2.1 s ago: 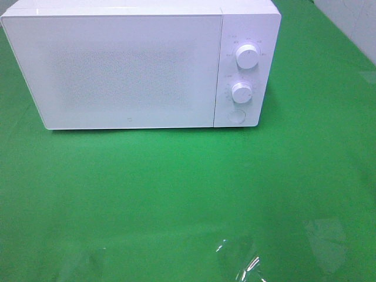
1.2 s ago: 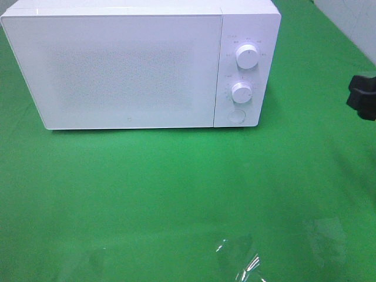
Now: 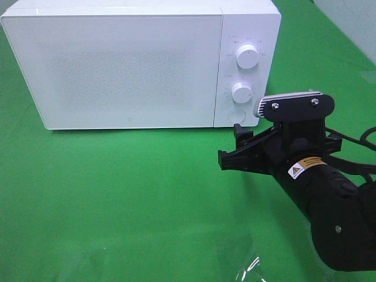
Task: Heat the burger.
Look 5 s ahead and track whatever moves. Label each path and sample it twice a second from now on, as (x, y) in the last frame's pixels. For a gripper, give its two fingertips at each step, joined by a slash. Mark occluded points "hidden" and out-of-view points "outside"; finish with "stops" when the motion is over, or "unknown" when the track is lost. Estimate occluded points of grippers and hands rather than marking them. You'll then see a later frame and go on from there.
white microwave door: (117, 72) (117, 72) (117, 72) (117, 72) (117, 72) (117, 72) (117, 72) (117, 72) (117, 72) (116, 78) (102, 95)
right gripper: (237, 126)/(247, 131) (244, 116)/(253, 120) (250, 124)/(253, 132) (244, 135)/(246, 144) (239, 121)/(241, 128) (239, 116)/(240, 122) (238, 115)/(239, 120) (237, 114)/(238, 119) (236, 113)/(237, 118) stops

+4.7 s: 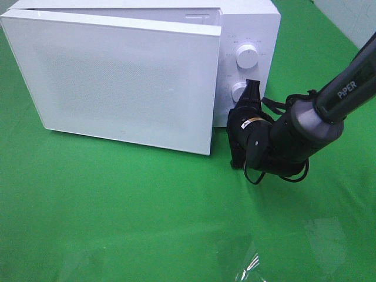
white microwave door: (116, 82) (93, 104) (71, 126) (62, 135) stops
right gripper: (234, 111)/(236, 116) (234, 111)/(235, 116) (234, 111)/(235, 116) (234, 120)/(233, 126) (233, 135)/(230, 142) (234, 147)/(231, 155) (242, 150)/(245, 156) (250, 146)/(257, 151) (260, 132)/(264, 137) (260, 121)/(265, 130) (234, 118)/(238, 137)

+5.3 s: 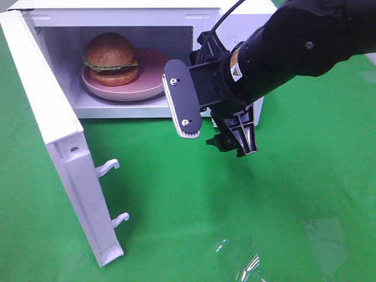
pink plate: (129, 74) (129, 74) (129, 74) (129, 74) (129, 74) (129, 74) (129, 74) (129, 75) (125, 80) (127, 88) (134, 92)
burger: (111, 59) (111, 59) (111, 59) (111, 59) (111, 59) (111, 59) (112, 59) (115, 59) (112, 63) (111, 71) (116, 75)
right gripper: (207, 120)/(208, 142) (180, 110)/(182, 134) (157, 100)/(160, 123) (144, 94)/(147, 118) (137, 94)/(139, 122) (134, 93)/(137, 119) (142, 91)/(145, 114) (140, 93)/(141, 106) (135, 98)/(136, 106) (140, 104)/(142, 112) (152, 107)/(154, 115)

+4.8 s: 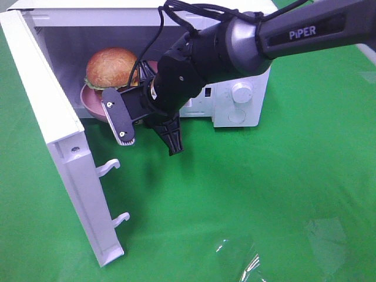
pink plate: (132, 92) (138, 91) (145, 94) (161, 103) (191, 117) (225, 121) (283, 118) (322, 115) hidden hidden hidden
burger: (115, 75) (119, 74) (126, 76) (140, 84) (171, 94) (205, 95) (266, 89) (306, 85) hidden hidden hidden
right gripper: (148, 107)/(150, 115) (158, 106)/(160, 114) (168, 109)/(170, 117) (185, 119)/(187, 128) (221, 134)/(224, 143) (262, 140)/(264, 150) (321, 137)/(323, 146) (361, 140)/(363, 149) (366, 157)/(368, 164) (371, 173)/(373, 180) (366, 184)/(370, 191)

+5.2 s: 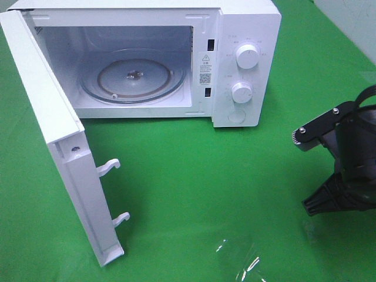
right gripper: (361, 188)/(367, 195) (355, 204)/(360, 211) (351, 203)/(351, 216) (346, 200)/(345, 216) (339, 192)/(339, 209) outside outside outside outside outside outside

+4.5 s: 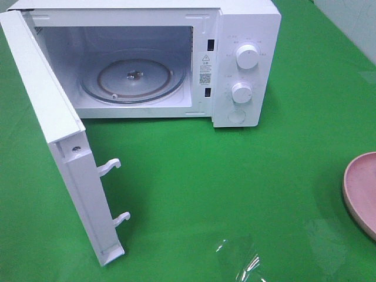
white microwave door: (62, 135) (62, 135) (62, 135) (62, 135) (62, 135) (62, 135) (62, 135) (62, 135) (77, 125) (103, 107) (109, 91)
left gripper: outside outside outside outside outside outside outside outside outside (68, 100)/(73, 105) (108, 81)/(114, 85)

